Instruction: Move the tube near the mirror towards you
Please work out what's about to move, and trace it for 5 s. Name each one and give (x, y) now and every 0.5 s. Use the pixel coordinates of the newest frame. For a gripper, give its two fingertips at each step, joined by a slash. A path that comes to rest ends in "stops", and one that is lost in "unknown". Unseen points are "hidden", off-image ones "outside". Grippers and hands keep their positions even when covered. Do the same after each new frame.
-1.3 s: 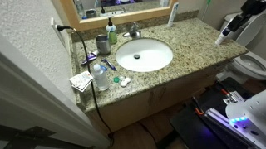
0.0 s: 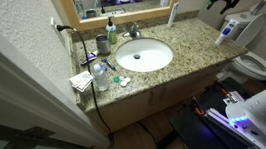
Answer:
gripper: (220, 13)/(208, 9) (209, 4)/outside (199, 3)/outside (190, 3)/outside (187, 6)/outside (185, 10)/(177, 3) (182, 9)/(175, 2) (183, 8)/(175, 1) (181, 10)/(173, 3) (179, 13)/(172, 8) (177, 11)/(174, 9)

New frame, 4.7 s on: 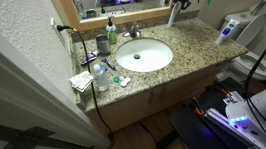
white tube with pale blue label: (173, 15) (173, 15) (180, 12) (197, 13) (219, 19) (228, 26) (224, 28) (220, 30) stops
gripper: (178, 13)/(173, 8) (177, 10)/(176, 9) (183, 7)/(182, 6) (202, 2)/(201, 2) (226, 12)/(226, 12) (237, 19)/(236, 18) (231, 21)/(230, 21) (225, 25)/(225, 25) (225, 25)/(224, 24) (229, 25)/(222, 20) (235, 18)/(224, 9)

